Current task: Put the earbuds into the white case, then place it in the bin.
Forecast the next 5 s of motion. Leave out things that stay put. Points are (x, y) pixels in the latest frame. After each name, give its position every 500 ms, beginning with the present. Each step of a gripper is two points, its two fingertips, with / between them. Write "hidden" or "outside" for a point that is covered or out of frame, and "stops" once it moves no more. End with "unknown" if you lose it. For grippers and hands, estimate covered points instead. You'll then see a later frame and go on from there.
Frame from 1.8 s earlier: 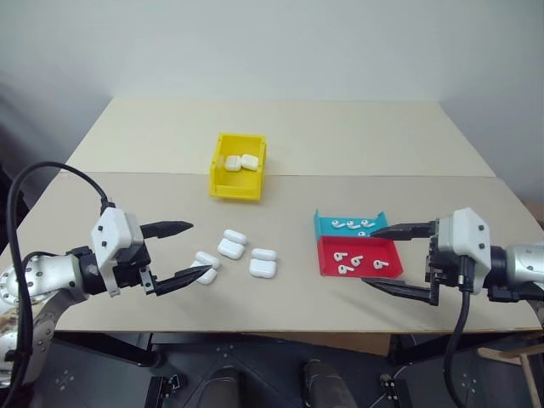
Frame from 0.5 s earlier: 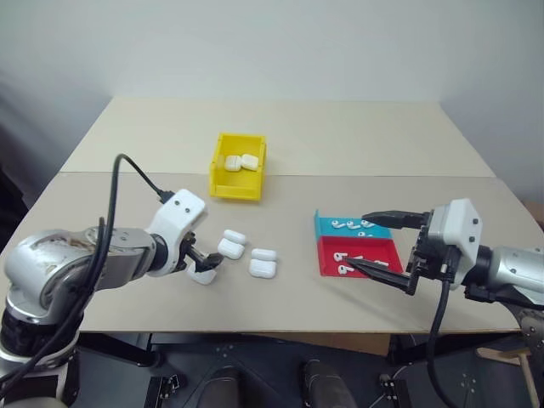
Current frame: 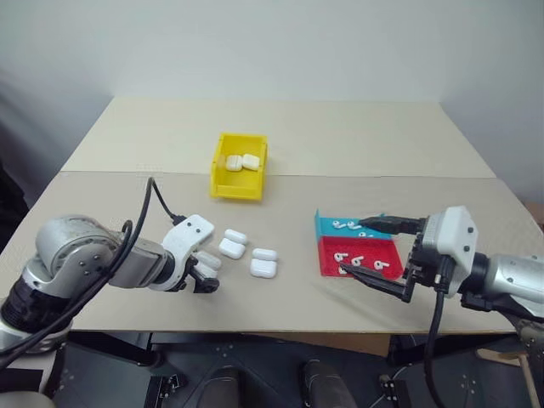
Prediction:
white earbud case: (204, 268) (206, 268) (208, 267) (225, 241) (264, 212) (283, 233) (293, 219) (300, 209) (306, 208) (312, 207) (320, 200)
white earbud: (345, 269) (345, 269) (345, 269) (345, 269) (345, 269) (345, 269) (345, 269) (351, 251) (361, 219) (370, 188) hidden
left gripper: (190, 265)/(219, 284) (193, 267)/(219, 285) (196, 267)/(218, 283) (215, 241)/(236, 257) (257, 205)/(280, 232) (277, 221)/(295, 255) (286, 209)/(309, 242) (292, 201)/(317, 234) (298, 200)/(322, 236) (304, 198)/(328, 238) (312, 192)/(337, 232)
right gripper: (358, 222)/(338, 263) (355, 225)/(337, 266) (354, 227)/(336, 268) (356, 222)/(336, 262) (359, 223)/(344, 260) (350, 247)/(345, 275) (347, 257)/(343, 280) (352, 242)/(347, 260) (360, 214)/(355, 227) (368, 186)/(363, 194) (366, 162)/(358, 175)

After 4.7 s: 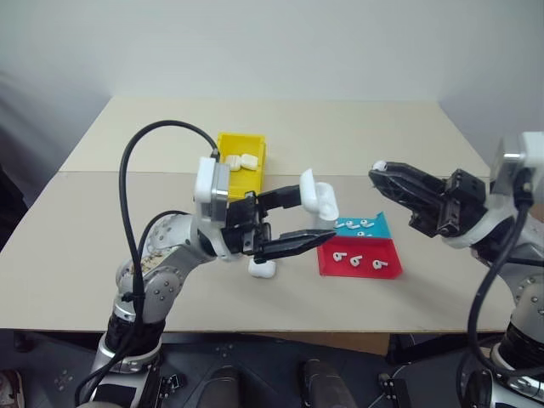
white earbud case: (320, 201) (321, 200) (322, 199) (323, 199) (288, 197) (294, 211) stops
white earbud: (379, 167) hidden hidden (292, 215) (299, 199) (302, 193) stops
left gripper: (311, 192)/(337, 232) (313, 191)/(338, 232) (314, 191)/(339, 231) (315, 190)/(340, 231) (281, 190)/(304, 225) (286, 202)/(309, 241) stops
right gripper: (375, 166)/(369, 173) (360, 160)/(351, 177) (345, 154)/(332, 180) (332, 150)/(318, 183) (354, 184)/(339, 219) (345, 238)/(346, 270) (343, 249)/(343, 271) (344, 256)/(344, 265) (344, 255)/(344, 265) (340, 254)/(337, 269) (341, 255)/(338, 267)

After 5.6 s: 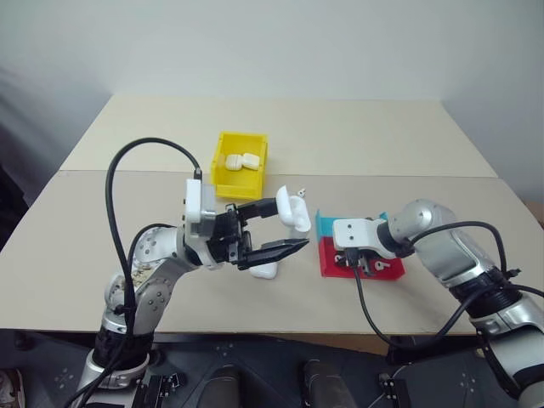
white earbud case: (294, 212) (304, 211) (317, 201) (324, 197) (323, 197) (320, 194) (303, 189) (290, 184) stops
white earbud: (340, 258) (338, 218) (338, 173) (332, 162) (330, 174) (325, 180) (307, 177) (291, 172) stops
left gripper: (286, 204)/(309, 241) (296, 202)/(320, 239) (309, 191)/(334, 231) (315, 188)/(341, 228) (315, 188)/(341, 227) (312, 186)/(339, 224) (294, 180)/(321, 217) (280, 178)/(309, 211) stops
right gripper: (339, 256)/(337, 262) (337, 214)/(334, 222) (336, 169)/(331, 177) (331, 152)/(323, 166) (332, 151)/(319, 176) (338, 154)/(324, 187) (353, 188)/(344, 218) (342, 215)/(338, 228) (338, 216)/(335, 227) stops

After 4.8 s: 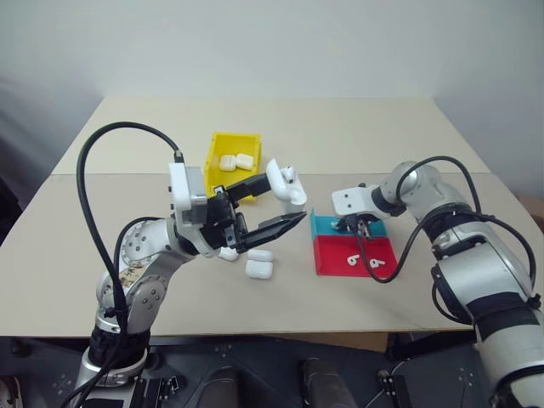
white earbud case: (287, 186) (288, 187) (288, 187) (289, 188) (300, 190) (311, 191) (315, 192) (314, 191) (314, 189) (327, 196) (293, 176)
white earbud: (289, 174) (291, 176) (291, 176) (292, 176) (302, 177) (313, 179) (317, 180) (315, 178) (318, 177) (332, 184) hidden
white earbud: (336, 225) (335, 227) (335, 227) (335, 223) (366, 162) (338, 170) (325, 178) (322, 196) (323, 194) (336, 199) hidden
left gripper: (278, 179)/(307, 212) (279, 180)/(308, 214) (279, 180)/(308, 214) (280, 180)/(309, 214) (290, 182)/(318, 218) (302, 184)/(328, 221) (307, 184)/(332, 222) (305, 184)/(330, 220) (306, 181)/(332, 218) (320, 186)/(342, 220) (285, 173)/(308, 194)
right gripper: (337, 220)/(335, 229) (338, 219)/(336, 231) (335, 220)/(333, 231) (334, 218)/(333, 226) (365, 160)/(360, 168) (337, 166)/(331, 176) (325, 174)/(319, 186) (317, 180)/(313, 212) (332, 189)/(325, 226) (304, 133)/(303, 138) (311, 148)/(310, 152)

